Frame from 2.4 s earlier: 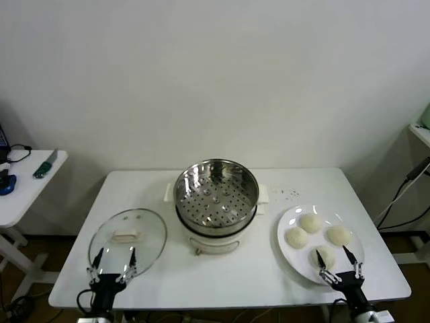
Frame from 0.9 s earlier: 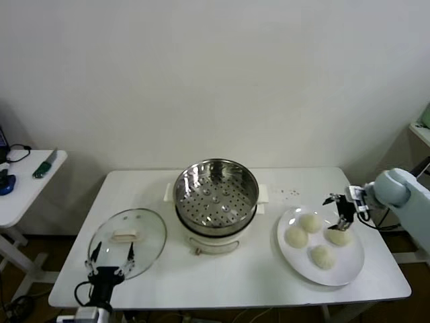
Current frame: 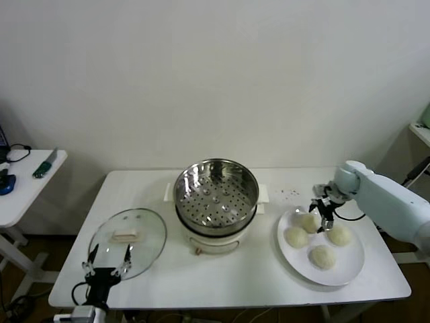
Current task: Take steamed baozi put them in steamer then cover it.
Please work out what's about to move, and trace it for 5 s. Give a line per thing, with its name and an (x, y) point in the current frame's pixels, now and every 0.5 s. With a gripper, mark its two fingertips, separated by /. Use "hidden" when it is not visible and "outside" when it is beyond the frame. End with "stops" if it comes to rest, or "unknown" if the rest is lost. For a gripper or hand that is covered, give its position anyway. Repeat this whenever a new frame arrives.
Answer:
white baozi: (310, 223) (308, 214) (305, 205) (272, 177) (239, 157) (222, 171) (219, 180) stops
robot's left gripper: (97, 245)/(127, 245) (97, 245)/(127, 245) (97, 245)/(127, 245) (95, 249)/(125, 249) (94, 251)/(125, 251) (94, 252)/(125, 252) (95, 253)/(126, 253) (96, 254)/(127, 254) (98, 249)/(129, 249) (96, 250)/(127, 251) (94, 254)/(126, 254)
robot's right gripper: (307, 212)/(315, 233) (307, 213)/(314, 230) (295, 189)/(304, 206) (260, 151)/(277, 164) (222, 157)/(242, 162) (209, 173)/(229, 174) (207, 182)/(229, 183) (209, 176)/(233, 178) (242, 158)/(262, 173) (290, 178)/(299, 200) (299, 212)/(305, 234)

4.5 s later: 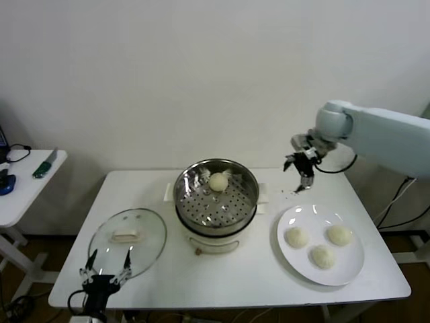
white baozi: (296, 238) (296, 238) (296, 238) (296, 238) (295, 233) (293, 207) (275, 172) (245, 182) (214, 191) (202, 198) (202, 201)
robot's left gripper: (96, 250)/(127, 251) (94, 254)/(126, 254) (94, 258)/(126, 258) (94, 260)/(125, 260) (94, 260)/(125, 260) (95, 259)/(127, 259) (102, 261)/(134, 261) stops
robot's right gripper: (290, 178)/(299, 200) (299, 212)/(305, 234) (296, 225)/(302, 248) (296, 227)/(301, 250) (293, 225)/(298, 244) (295, 192)/(298, 210) (265, 155)/(267, 174) (225, 162)/(228, 180) (204, 183)/(208, 201) (200, 191)/(205, 212) (214, 179)/(220, 200)

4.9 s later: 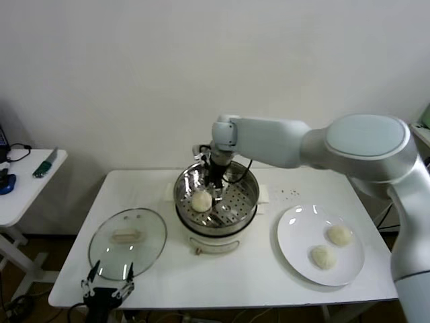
white baozi: (323, 257) (323, 257) (323, 257) (323, 257) (323, 257) (322, 256) (320, 244) (296, 189) (253, 193) (226, 199) (225, 208)
robot's left gripper: (98, 261)/(131, 263) (97, 260)/(129, 262) (95, 255)/(128, 256) (93, 254)/(125, 255) (91, 255)/(124, 256) (91, 258)/(124, 259) (92, 259)/(125, 260) (96, 263)/(128, 264) (98, 265)/(130, 267) stops
robot's right gripper: (208, 183)/(214, 204) (252, 171)/(261, 193) (304, 206)/(315, 230) (320, 237)/(332, 262) (318, 243)/(329, 268) (316, 247)/(327, 268) (312, 233)/(323, 253) (282, 181)/(300, 195) (231, 175)/(253, 181) (211, 208)/(233, 208) (211, 217)/(235, 216)

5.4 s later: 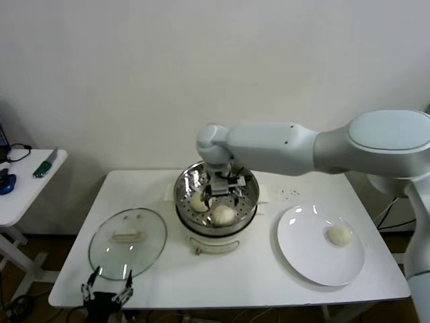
white baozi: (339, 235) (339, 235) (339, 235) (339, 235) (338, 235) (338, 234) (330, 220) (315, 194) (279, 179) (244, 173) (234, 192)
robot's left gripper: (98, 267)/(130, 270) (101, 262)/(132, 265) (101, 260)/(132, 263) (102, 260)/(133, 264) (102, 260)/(134, 264) (103, 261)/(134, 265) (103, 262)/(134, 265) (109, 258)/(140, 262) (120, 253)/(151, 258) (118, 250)/(149, 254) (117, 249)/(148, 253)
robot's right gripper: (208, 206)/(234, 206) (234, 174)/(257, 186) (293, 183)/(306, 205) (324, 212)/(335, 235) (334, 222)/(345, 245) (335, 224)/(345, 246) (334, 224)/(341, 242) (316, 192)/(321, 209) (276, 159)/(279, 175) (243, 167)/(245, 184) (236, 185)/(239, 201)

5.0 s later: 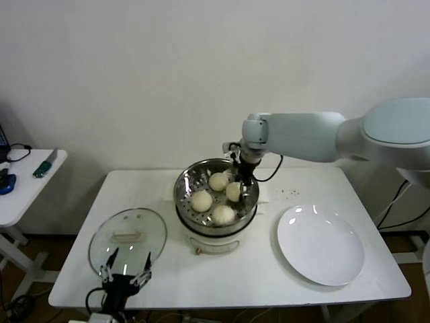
robot's left gripper: (117, 249)/(148, 253) (120, 250)/(150, 254) (117, 249)/(148, 253) (113, 243)/(144, 246) (109, 236)/(141, 241) (101, 225)/(130, 237) (114, 225)/(128, 243) (124, 223)/(128, 240) (126, 219)/(128, 236) (124, 213)/(126, 229) (126, 212)/(127, 224)
robot's right gripper: (236, 185)/(239, 201) (236, 186)/(240, 207) (239, 175)/(243, 197) (241, 149)/(239, 172) (262, 146)/(248, 166) (294, 167)/(273, 179) (320, 207)/(297, 212) (327, 220)/(303, 223) (327, 225)/(303, 228) (328, 230)/(303, 233) (328, 232)/(303, 236)

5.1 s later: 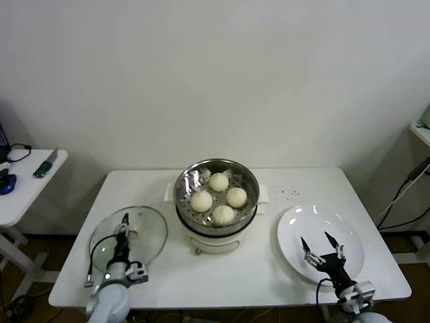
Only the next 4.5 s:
glass lid with white handle: (128, 241) (123, 238) (124, 225) (129, 207) (139, 193) (169, 191) (200, 189) (215, 189) (217, 191) (217, 192)
robot's left gripper: (126, 213)/(128, 223) (125, 216)/(126, 218) (114, 207)/(115, 208) (96, 186)/(97, 187) (135, 166)/(136, 167) (179, 157)/(179, 159) (201, 162)/(201, 164) (214, 164)/(214, 166) (215, 167)/(215, 169) (215, 169)/(215, 170)
robot's right gripper: (327, 232)/(303, 236) (325, 230)/(301, 235) (326, 226)/(302, 231) (327, 218)/(303, 224) (325, 211)/(301, 217) (329, 211)/(306, 217) (333, 214)/(309, 220) stops

